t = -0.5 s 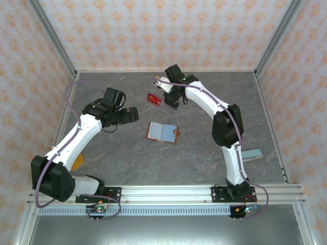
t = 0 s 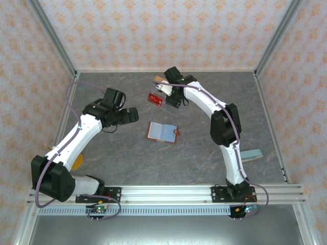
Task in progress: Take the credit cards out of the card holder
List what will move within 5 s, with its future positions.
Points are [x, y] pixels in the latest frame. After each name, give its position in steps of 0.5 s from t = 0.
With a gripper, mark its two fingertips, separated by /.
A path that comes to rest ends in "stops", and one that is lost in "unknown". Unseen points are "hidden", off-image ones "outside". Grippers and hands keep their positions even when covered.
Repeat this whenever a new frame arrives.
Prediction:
brown card holder with blue sleeves: [162, 132] [162, 132] [162, 132] [162, 132] [162, 132] [162, 132] [159, 132] [155, 132] stops
robot's left gripper: [115, 121]/[134, 116] [115, 120]/[134, 117] [117, 122]/[135, 118] [135, 127]/[145, 124] [146, 132]/[151, 131] [149, 133]/[151, 132] [154, 132]/[154, 132] [155, 133]/[157, 132] [127, 119]/[142, 114] [94, 121]/[112, 115] [89, 122]/[108, 118]
robot's right gripper: [173, 100]/[174, 99] [173, 99]/[174, 97] [173, 100]/[177, 96] [176, 115]/[184, 116] [170, 132]/[177, 133] [168, 138]/[175, 140] [168, 137]/[171, 138] [166, 134]/[170, 135] [176, 109]/[191, 111] [218, 105]/[237, 112] [224, 112]/[241, 117]

